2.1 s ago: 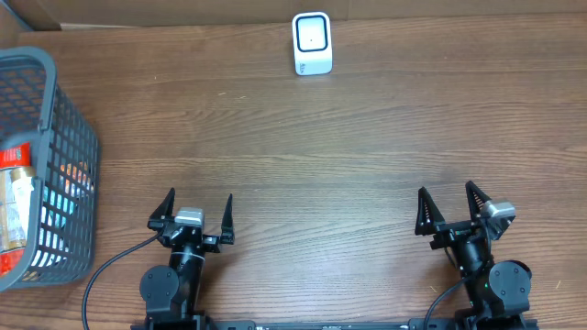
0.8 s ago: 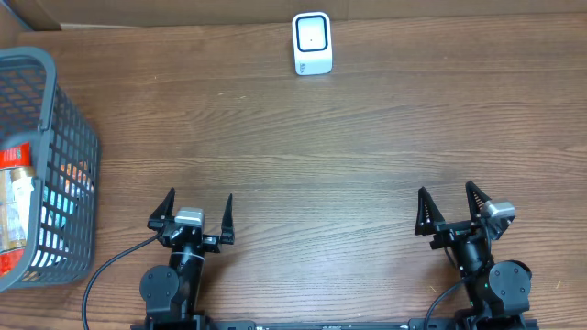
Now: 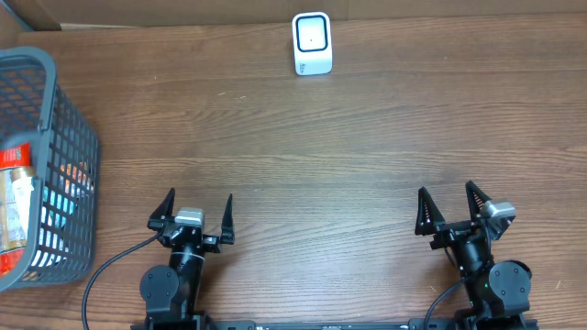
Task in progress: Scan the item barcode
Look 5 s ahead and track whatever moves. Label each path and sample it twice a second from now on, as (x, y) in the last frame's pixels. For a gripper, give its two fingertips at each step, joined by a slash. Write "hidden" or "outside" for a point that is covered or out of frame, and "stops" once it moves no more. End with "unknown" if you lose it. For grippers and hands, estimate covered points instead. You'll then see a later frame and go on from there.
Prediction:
robot's left gripper: (174, 192)/(224, 197) (174, 192)/(224, 197) (174, 192)/(224, 197) (174, 192)/(224, 197) (169, 187)/(221, 191) (151, 137)/(207, 140) (147, 97)/(203, 94) (47, 75)/(101, 44) outside outside outside

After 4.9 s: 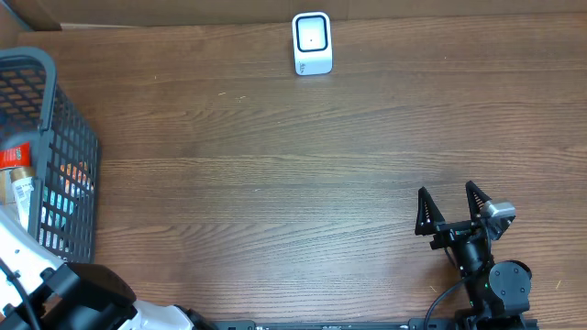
white tube with gold cap: (26, 205) (26, 205) (26, 205) (26, 205) (26, 205) (26, 205) (25, 205) (24, 205) (24, 205) (24, 202) (2, 136)
robot's left gripper: outside outside (8, 192)/(31, 167) (14, 200)/(42, 170) (20, 211)/(44, 187) (24, 213)/(39, 199) (31, 206)/(31, 206) (14, 229)/(43, 202) (31, 227)/(43, 216) (22, 201)/(22, 201) outside

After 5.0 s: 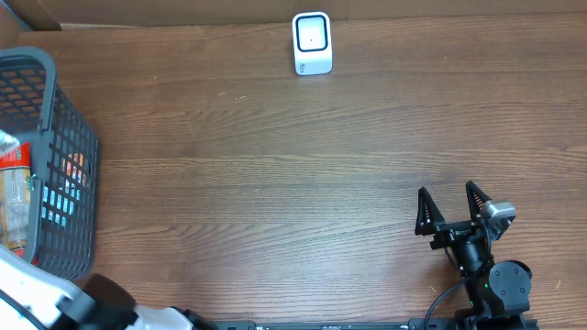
white tube with gold cap: (2, 136) (136, 93) (270, 131) (313, 149) (332, 159) (340, 162) stops
robot's left gripper: outside (115, 72)/(116, 72) (276, 133)/(276, 133) (317, 168)/(318, 168) (310, 170)/(349, 159) (243, 102)/(288, 89) (41, 123)/(93, 89) outside/(14, 127) outside (24, 223)/(43, 185) (44, 228)/(63, 194)

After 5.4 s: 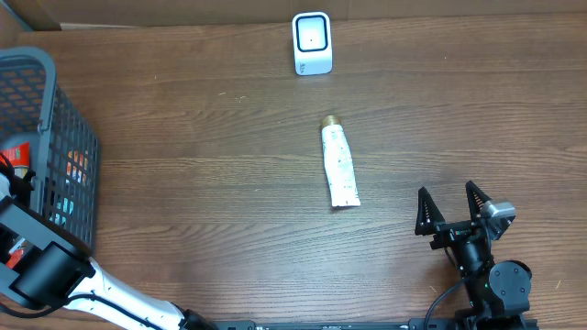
teal packet: (55, 207) (20, 150) (23, 70) (197, 96) (277, 167) (287, 185) (287, 187) stops
robot's left gripper: (51, 213)/(55, 206) (39, 179)/(41, 173) outside (209, 103)/(214, 101) (272, 169)/(287, 168) (265, 170)/(298, 167) (152, 97)/(204, 79) outside outside/(20, 109) (6, 165)/(37, 132) (44, 182)/(71, 154)

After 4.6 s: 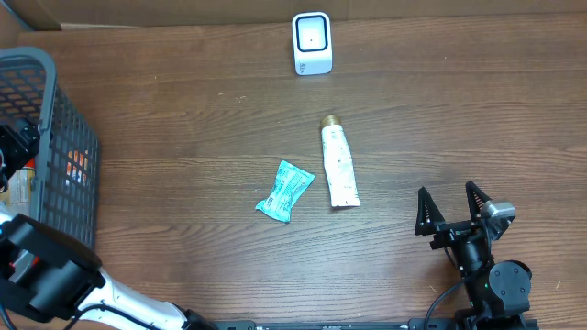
small orange packet: (76, 168) (76, 170) (66, 161) (50, 148) (132, 142) (213, 136) (260, 146) (257, 183) (255, 189) stops
robot's left gripper: (15, 168)/(46, 136) (53, 187)/(79, 160) (71, 178)/(74, 175) (47, 155)/(47, 155) (24, 79)/(24, 79) (218, 101)/(218, 101) (251, 169)/(252, 169) (234, 198)/(264, 189) (192, 124)/(230, 110) (6, 129)/(39, 92) outside

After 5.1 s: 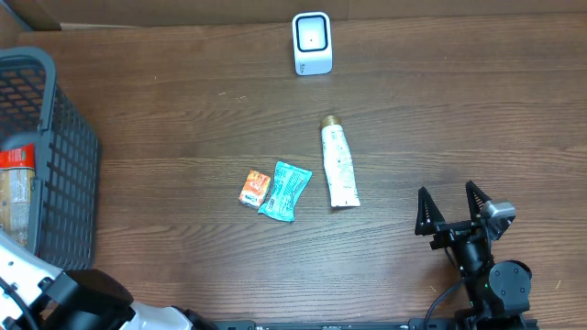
long pasta package with red ends: (16, 210) (16, 210) (16, 210) (18, 207) (21, 199) (9, 150) (37, 100) (150, 123) (210, 156) (217, 166) (224, 177)
robot's left gripper: outside outside outside/(17, 197) (2, 232)/(34, 205) (21, 206)/(24, 204) outside outside (183, 117)/(187, 116) (215, 162)/(218, 161) (212, 163)/(251, 157) (194, 124)/(240, 118)

